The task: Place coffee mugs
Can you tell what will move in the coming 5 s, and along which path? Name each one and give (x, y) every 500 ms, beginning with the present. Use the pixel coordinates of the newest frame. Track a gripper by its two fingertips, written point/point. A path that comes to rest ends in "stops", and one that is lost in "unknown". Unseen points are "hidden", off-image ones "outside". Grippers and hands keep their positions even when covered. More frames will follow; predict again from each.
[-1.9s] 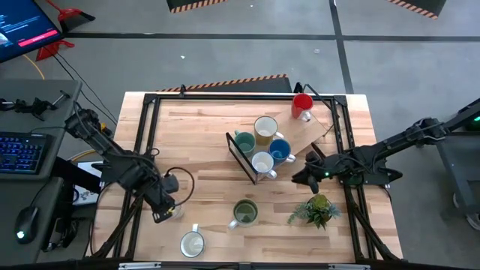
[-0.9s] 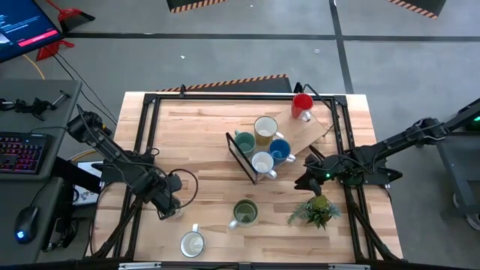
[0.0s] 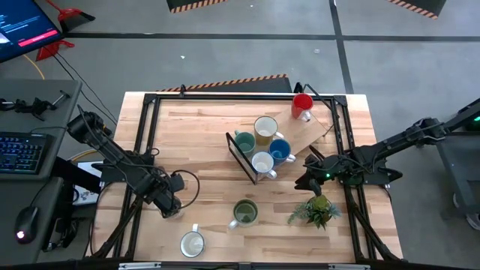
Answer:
white mug with pale pink interior: (173, 208) (173, 208) (173, 208) (173, 208) (173, 208) (173, 208) (175, 206) (183, 199) (190, 193) (192, 190) (194, 187)
robot's left gripper: (169, 189)/(172, 199) (173, 188)/(176, 198) (176, 189)/(178, 199) (176, 189)/(178, 199) (175, 191)/(176, 201) (175, 194)/(177, 204) (175, 198)/(176, 200) (181, 191)/(182, 191) (193, 181)/(193, 181) (193, 177)/(193, 177) (193, 177)/(194, 177)

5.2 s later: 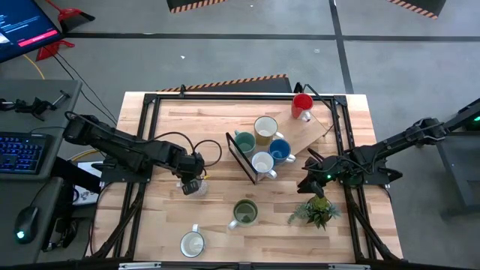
white mug with pale pink interior: (195, 186) (195, 187) (194, 187) (204, 166) (232, 129) (228, 127) (227, 170) (224, 201) (222, 226) (230, 235) (240, 236)
robot's left gripper: (193, 177)/(194, 177) (193, 176)/(194, 178) (193, 178)/(193, 178) (201, 156)/(201, 156) (233, 115)/(233, 115) (226, 118)/(226, 118) (228, 161)/(228, 161) (225, 192)/(225, 193) (224, 227)/(224, 227) (231, 237)/(231, 237) (245, 229)/(244, 229)

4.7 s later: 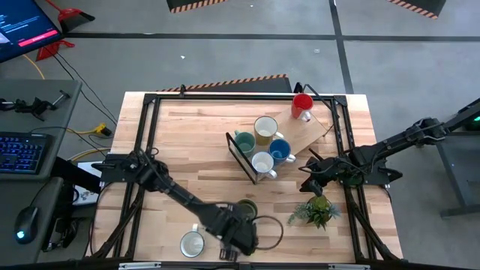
robot's left gripper: (237, 234)/(237, 234) (247, 229)/(247, 229) (245, 229)/(245, 229) (244, 229)/(244, 229) (242, 233)/(242, 233) (239, 235)/(239, 235) (240, 231)/(240, 233) (240, 229)/(240, 235) (243, 230)/(243, 237) (228, 221)/(227, 228) (218, 227)/(217, 234)

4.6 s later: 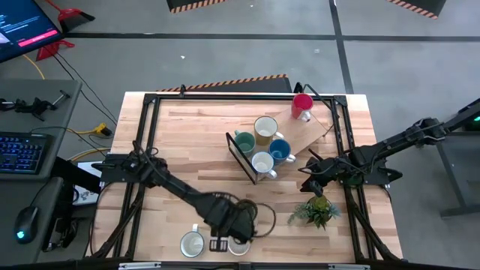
robot's left gripper: (222, 221)/(221, 228) (218, 227)/(217, 234) (190, 185)/(191, 192) (193, 172)/(194, 178) (200, 173)/(201, 179) (201, 168)/(202, 173) stops
robot's right gripper: (301, 191)/(302, 187) (299, 189)/(301, 185) (296, 189)/(296, 185) (286, 163)/(285, 157) (270, 168)/(270, 160) (251, 197)/(248, 188) (247, 207)/(245, 199) (244, 204)/(242, 196) (246, 212)/(244, 204) (242, 207)/(240, 198) (241, 209)/(240, 200)

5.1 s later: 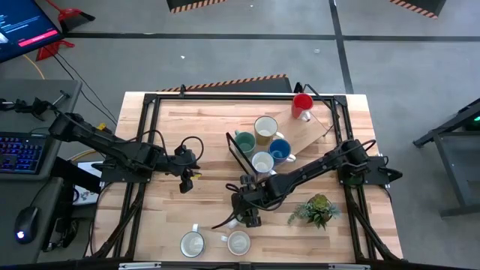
white mug with olive green interior: (245, 213) (245, 215) (245, 217) (246, 217) (246, 217) (246, 214) (228, 207) (243, 169) (260, 131) (277, 111) (296, 122)
robot's right gripper: (241, 209)/(240, 201) (241, 211)/(240, 202) (242, 213)/(241, 205) (244, 212)/(244, 204) (245, 210)/(244, 204) (242, 205)/(242, 205) (227, 193)/(227, 193) (251, 162)/(251, 162) (271, 116)/(271, 116) (292, 99)/(292, 99) (309, 120)/(309, 120)

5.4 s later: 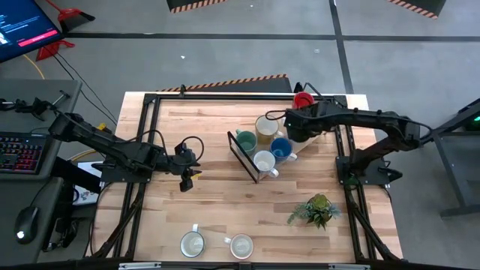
white mug with olive green interior: (299, 131) (299, 133) (299, 131) (300, 131) (300, 131) (299, 130) (299, 130) (297, 127) (296, 126) (293, 123) (291, 120)
robot's right gripper: (308, 130)/(308, 130) (310, 133)/(310, 133) (308, 130)/(309, 130) (306, 129)/(310, 129) (307, 124)/(313, 123) (312, 142)/(318, 141) (309, 144)/(312, 144) (303, 140)/(307, 140) (308, 138)/(311, 137) (303, 132)/(306, 131) (298, 127)/(301, 127)

